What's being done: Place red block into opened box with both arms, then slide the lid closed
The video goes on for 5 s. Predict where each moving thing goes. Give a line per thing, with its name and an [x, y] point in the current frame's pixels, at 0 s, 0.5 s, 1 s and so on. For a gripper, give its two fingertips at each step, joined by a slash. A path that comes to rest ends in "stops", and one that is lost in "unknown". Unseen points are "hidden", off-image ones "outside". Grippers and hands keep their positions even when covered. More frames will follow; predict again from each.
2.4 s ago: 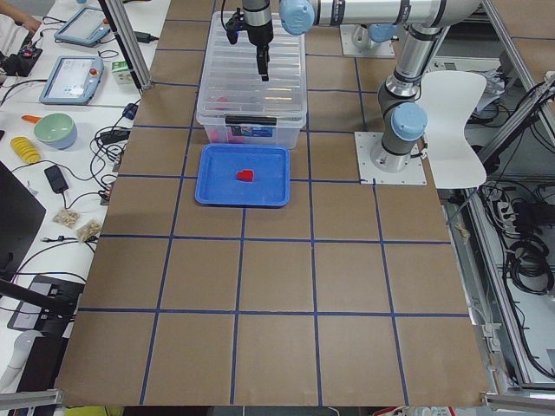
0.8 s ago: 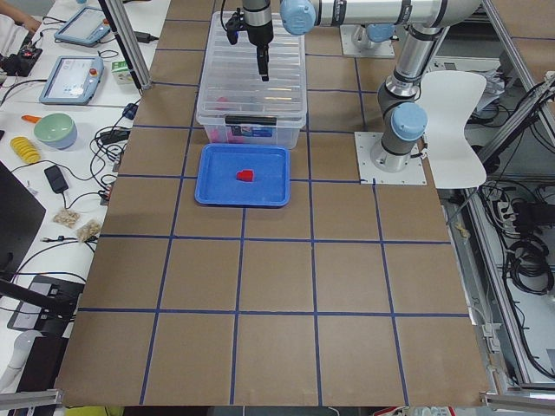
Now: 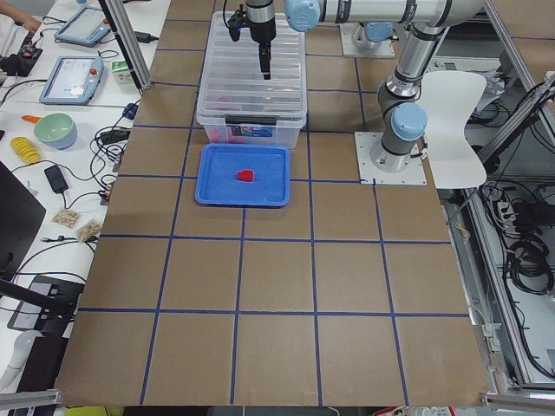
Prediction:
red block: [245, 176] [245, 176] [245, 176] [245, 176] [245, 176] [245, 176] [245, 176] [245, 176] [245, 176] [242, 168] [235, 149]
clear plastic box lid: [254, 63] [255, 55] [256, 46] [257, 37] [257, 27] stops
robot's left gripper: [268, 80]/[269, 62] [266, 80]/[267, 63] [260, 98]/[259, 79] [254, 127]/[256, 106] [246, 154]/[248, 134] [247, 169]/[250, 148] [248, 178]/[251, 157] [249, 183]/[251, 163] [250, 185]/[252, 167] [250, 180]/[250, 172] [240, 170]/[241, 162]
robot's right gripper: [257, 19]/[257, 8] [257, 18]/[256, 7] [257, 11]/outside [258, 4]/outside outside outside outside outside outside outside outside

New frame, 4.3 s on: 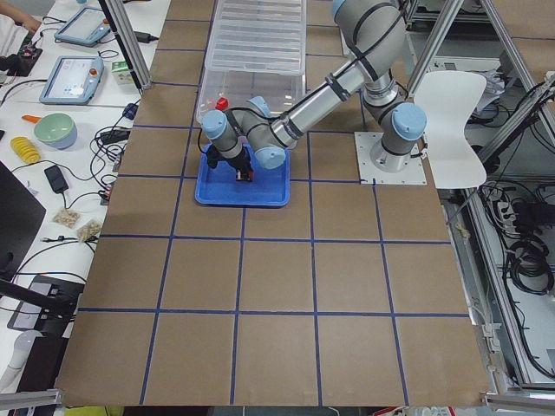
red block: [245, 176] [238, 157] [230, 138] [228, 108] [233, 89] [239, 98] [246, 107] hidden hidden hidden hidden
robot's left gripper: [251, 181]/[252, 172] [245, 176]/[246, 169] [234, 154]/[235, 146] [233, 107]/[234, 99] [243, 88]/[244, 81] [251, 100]/[251, 93] [254, 112]/[254, 106] [256, 117]/[256, 111] [258, 120]/[258, 114] [258, 123]/[258, 117] [255, 125]/[256, 110]

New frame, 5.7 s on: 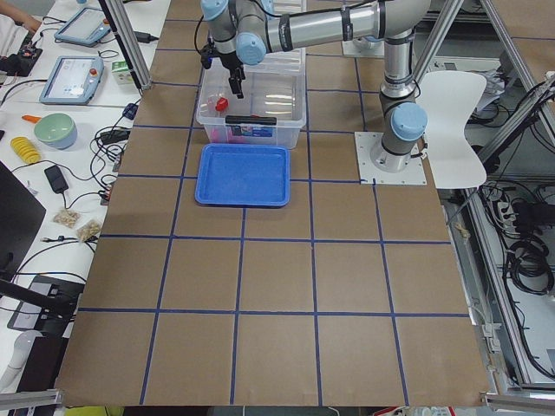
clear plastic box lid: [258, 23] [258, 23] [258, 23] [258, 23] [258, 23] [257, 26] [257, 33] [256, 43] [255, 54] [255, 60] [254, 63]
robot's left gripper: [242, 96]/[244, 79] [251, 74]/[253, 57] [263, 71]/[264, 54] [273, 74]/[273, 57] [276, 74]/[276, 57] [277, 74]/[277, 57] [274, 80]/[273, 62] stops
robot's right gripper: outside outside outside outside outside outside outside [266, 3]/outside [264, 10]/[265, 1] [263, 15]/[263, 5] [260, 7]/outside

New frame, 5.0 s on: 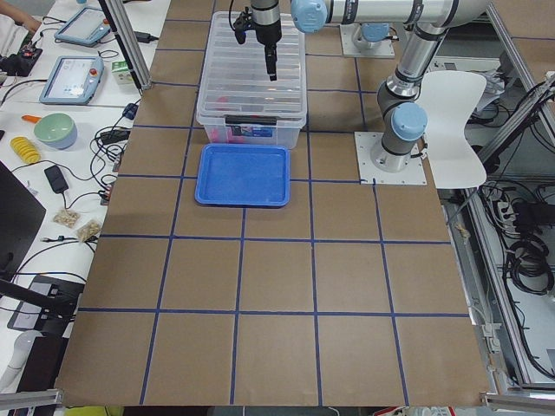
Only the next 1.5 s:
robot's right gripper: [260, 8]/outside outside outside outside

